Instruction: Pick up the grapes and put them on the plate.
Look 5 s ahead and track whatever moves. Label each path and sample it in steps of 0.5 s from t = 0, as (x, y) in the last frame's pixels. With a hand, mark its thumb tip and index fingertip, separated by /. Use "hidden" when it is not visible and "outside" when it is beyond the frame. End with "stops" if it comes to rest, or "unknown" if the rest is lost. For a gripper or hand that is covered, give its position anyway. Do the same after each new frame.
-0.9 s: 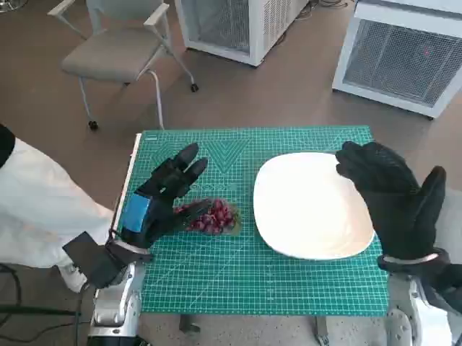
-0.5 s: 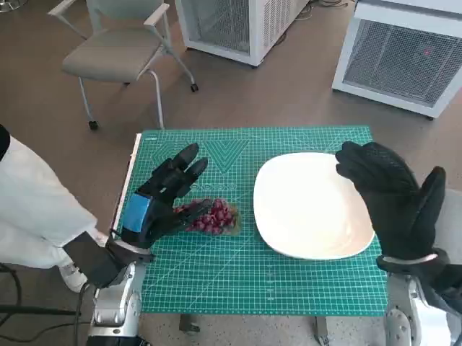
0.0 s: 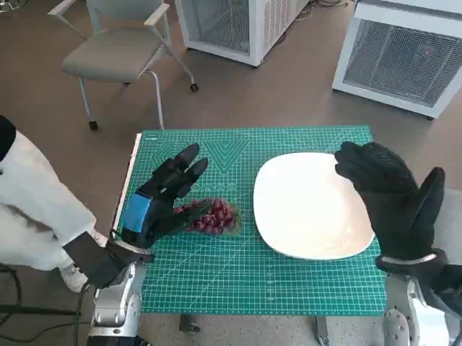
left black-gloved robot hand: (212, 203)/(206, 161) (212, 203)/(206, 161) (210, 208)/(207, 164) (203, 231)/(212, 174) (194, 241)/(208, 183) (201, 235)/(213, 182) (203, 232)/(214, 189) (204, 229)/(215, 196) (206, 226)/(215, 202) stops

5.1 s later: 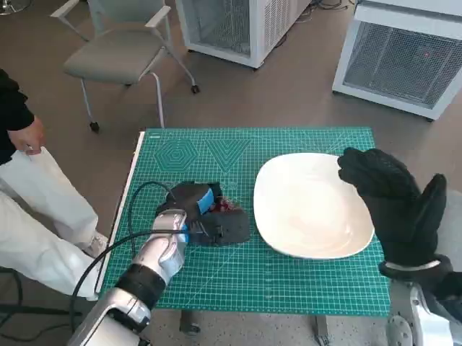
bunch of red grapes: (206, 214) (207, 216) (210, 205) (217, 175) (220, 163) (263, 165) (298, 170) (318, 180) (318, 188) (316, 198) (314, 211)
left black-gloved robot hand: (206, 225)/(216, 203) (206, 226)/(217, 203) (208, 216)/(223, 190) (212, 188)/(232, 159) (212, 177)/(237, 145) (253, 179)/(281, 147) (287, 184)/(316, 152) (305, 193)/(336, 161) (305, 198)/(338, 165) (303, 197)/(335, 156) (299, 193)/(328, 140)
right black-gloved robot hand: (440, 176)/(349, 151) (439, 175)/(348, 150) (438, 176)/(348, 151) (439, 174)/(348, 150) (440, 175)/(349, 151) (445, 176)/(352, 150) (452, 179)/(358, 150) (460, 182)/(367, 151) stops

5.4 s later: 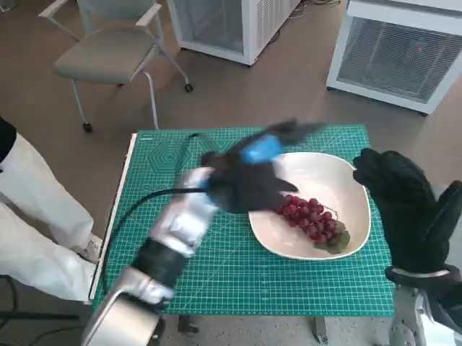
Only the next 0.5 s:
left black-gloved robot hand: (297, 190)/(323, 126) (261, 176)/(257, 107)

